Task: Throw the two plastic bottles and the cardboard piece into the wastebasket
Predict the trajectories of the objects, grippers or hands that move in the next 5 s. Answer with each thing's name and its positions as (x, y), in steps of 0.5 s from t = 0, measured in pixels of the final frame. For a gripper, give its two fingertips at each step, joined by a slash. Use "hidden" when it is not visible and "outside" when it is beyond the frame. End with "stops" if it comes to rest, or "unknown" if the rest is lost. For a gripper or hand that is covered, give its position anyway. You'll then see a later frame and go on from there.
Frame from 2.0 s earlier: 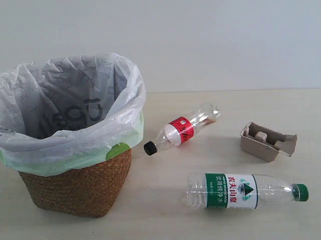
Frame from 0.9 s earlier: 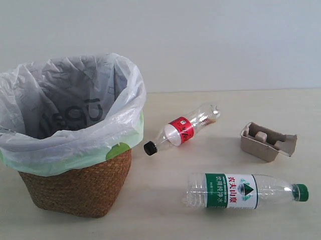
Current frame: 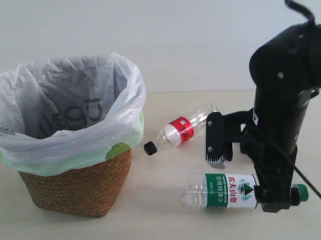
clear water bottle with green label: (245, 191) (245, 191) (246, 188) (274, 109) (255, 52) (181, 40) (144, 23) (156, 23) (101, 24) (60, 34) (80, 82)
robot's right gripper: (269, 208)/(260, 158) (257, 216)/(248, 168) (251, 207)/(249, 180) (270, 156)/(267, 127) (287, 20)/outside (179, 72)/(170, 37) (165, 55)/(163, 16) (219, 26)/outside (218, 78)/(222, 44) (27, 26)/outside (146, 38)/outside

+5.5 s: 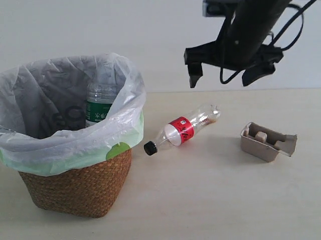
clear cola bottle with red label: (184, 129) (184, 130) (185, 131) (195, 114) (214, 79) (229, 40) (145, 24) (221, 40) (100, 5) (213, 32) (128, 17)
robot's right gripper: (193, 84)/(242, 82) (172, 112)/(210, 124) (169, 124)/(205, 140) (177, 128)/(196, 136) (198, 58)/(223, 63) (203, 48)/(230, 55) (123, 1)/(148, 22) (219, 31)/(249, 37) outside (199, 36)/(229, 31) (130, 17)/(160, 31)

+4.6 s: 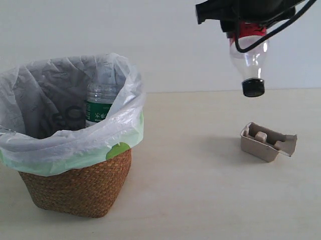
clear cola bottle with red label: (248, 41) (84, 8) (44, 116) (61, 122) (70, 123) stops
brown cardboard egg carton piece: (267, 143) (267, 143) (267, 143) (267, 143) (267, 143) (267, 143) (267, 143) (269, 143) (277, 116) (227, 67) (200, 55)
robot's right gripper: (231, 32)/(263, 25) outside outside/(120, 1) (170, 35)/(228, 38) (238, 97)/(289, 89) (248, 146)/(283, 126) (249, 141)/(277, 117) (252, 157)/(267, 142) (258, 129)/(271, 119) (253, 66)/(274, 66) (109, 22)/(127, 38)

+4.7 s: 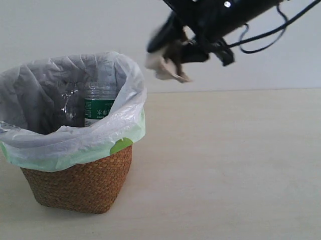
brown cardboard egg carton piece: (168, 58) (222, 52) (202, 52) (142, 34) (98, 20) (61, 19) hidden hidden hidden hidden hidden
robot's right gripper: (146, 45)/(162, 59) (165, 63)/(183, 67) (246, 52)/(270, 52) outside (194, 47)/(215, 51) (133, 37)/(152, 56) outside/(100, 15) (164, 47)/(192, 52) outside outside outside

